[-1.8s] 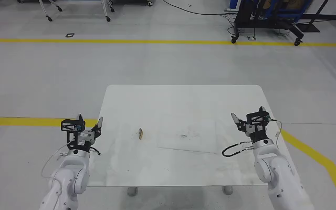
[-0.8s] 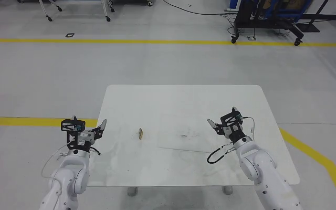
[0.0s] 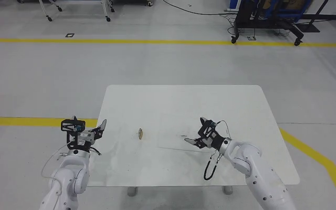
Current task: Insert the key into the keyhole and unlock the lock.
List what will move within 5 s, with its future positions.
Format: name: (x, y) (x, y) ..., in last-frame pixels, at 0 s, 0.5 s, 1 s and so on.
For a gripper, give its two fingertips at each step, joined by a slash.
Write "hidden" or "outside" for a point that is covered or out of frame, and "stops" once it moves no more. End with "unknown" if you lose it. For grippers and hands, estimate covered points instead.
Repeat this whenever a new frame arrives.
small silver key: (184, 136) (184, 136) hidden hidden (181, 130) (188, 125) (190, 124) (187, 124) (177, 129) stops
robot's left gripper: (76, 116)/(110, 120) (76, 116)/(110, 120) (76, 116)/(110, 120) (76, 116)/(110, 120) (76, 116)/(110, 120) (76, 116)/(110, 120) (77, 117)/(111, 121) (141, 118)/(158, 133) (167, 118)/(163, 124) (174, 125)/(174, 129) (175, 128)/(174, 131)
robot's right gripper: (184, 141)/(201, 118) (182, 146)/(188, 127) (180, 141)/(184, 128) (182, 136)/(182, 136) (181, 133)/(181, 133) (186, 122)/(186, 122) (190, 121)/(190, 121) (189, 119)/(189, 119) (175, 126)/(175, 126) (176, 122)/(176, 122) (177, 121)/(177, 121)

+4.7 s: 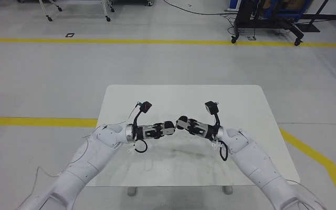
small silver key: (176, 127) (176, 127) (176, 126) (175, 126) (175, 125) (174, 125) (174, 125) (173, 125) (171, 124) (170, 134) (170, 138)
robot's left gripper: (175, 128)/(175, 131) (174, 128)/(174, 130) (176, 129)/(176, 131) (176, 130)/(176, 130) (174, 127)/(174, 127) (173, 126)/(173, 129) (174, 126)/(173, 130) (174, 126)/(174, 126) (172, 127)/(172, 127) (169, 137)/(170, 138) (169, 141)/(169, 141)
robot's right gripper: (177, 122)/(177, 121) (176, 121)/(176, 121) (176, 122)/(176, 122) (175, 123)/(175, 123) (176, 123)/(176, 123) (175, 124)/(175, 124) (174, 124)/(174, 124) (174, 124)/(174, 124) (177, 130)/(176, 120) (178, 142)/(178, 125) (171, 141)/(171, 136)

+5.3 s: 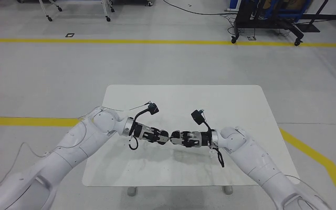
small silver key: (171, 139) (172, 135) (182, 125) (188, 119) stops
robot's left gripper: (170, 141)/(170, 141) (170, 139)/(171, 140) (152, 119)/(157, 133) (146, 111)/(157, 126) (129, 125)/(151, 141) (136, 128)/(147, 136) (140, 133)/(142, 134) (143, 133)/(143, 133) (142, 131)/(144, 133) stops
robot's right gripper: (170, 141)/(170, 138) (171, 140)/(170, 140) (189, 121)/(189, 121) stops

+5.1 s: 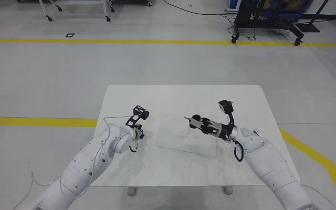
robot's left gripper: (142, 130)/(143, 131) (144, 132)/(144, 133) (143, 132)/(146, 134) (141, 128)/(152, 136) (145, 129)/(151, 134) (148, 130)/(148, 130) (145, 127)/(152, 132) (146, 127)/(152, 132) (149, 129)/(149, 129) (146, 129)/(147, 129) (151, 130)/(151, 131)

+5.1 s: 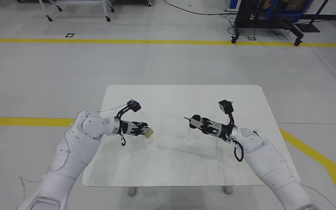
small silver key: (188, 119) (187, 114) (187, 109) (181, 107) (168, 108) (154, 110) (153, 108) (156, 106) (160, 102) (167, 97) (169, 98)
brass padlock: (148, 132) (148, 123) (148, 114) (151, 107) (154, 103) (155, 103) (155, 104) (155, 104) (156, 104) (158, 105) (159, 107)
robot's left gripper: (149, 130)/(150, 130) (150, 125)/(150, 125) (150, 113)/(150, 113) (152, 106)/(152, 106) (155, 99)/(155, 98) (155, 99)/(155, 99) (155, 100)/(155, 100) (155, 101)/(155, 100) (156, 102)/(155, 101) (158, 104)/(158, 104) (161, 108)/(161, 108)
robot's right gripper: (189, 120)/(189, 120) (189, 120)/(189, 120) (187, 113)/(187, 113) (187, 109)/(187, 109) (167, 111)/(167, 111) (155, 113)/(155, 113) (154, 108)/(154, 108) (155, 108)/(156, 108) (161, 103)/(161, 103) (166, 98)/(166, 98) (177, 95)/(177, 95)

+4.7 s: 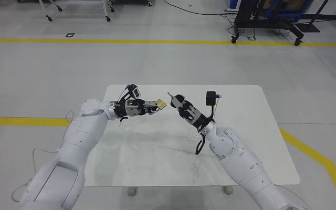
small silver key: (171, 96) (168, 99) (165, 102) (164, 105) (166, 106) (170, 106) (171, 105) (166, 108) (164, 111) (166, 109) (172, 106)
brass padlock: (159, 106) (159, 108) (158, 110) (157, 111) (157, 112) (158, 112) (158, 114) (155, 114) (152, 112) (155, 116) (155, 114)
robot's left gripper: (157, 104)/(157, 104) (160, 110)/(160, 110) (158, 109)/(158, 109) (157, 108)/(157, 108) (157, 108)/(157, 108) (159, 110)/(159, 110) (158, 110)/(158, 109) (158, 111)/(158, 111) (158, 105)/(158, 104) (162, 115)/(162, 115) (161, 110)/(161, 110)
robot's right gripper: (172, 98)/(172, 98) (171, 97)/(171, 97) (168, 103)/(168, 103) (164, 108)/(164, 108) (160, 112)/(160, 112) (176, 108)/(176, 108) (171, 109)/(171, 109) (165, 111)/(165, 111) (168, 113)/(168, 113) (167, 112)/(167, 112) (173, 109)/(173, 108)

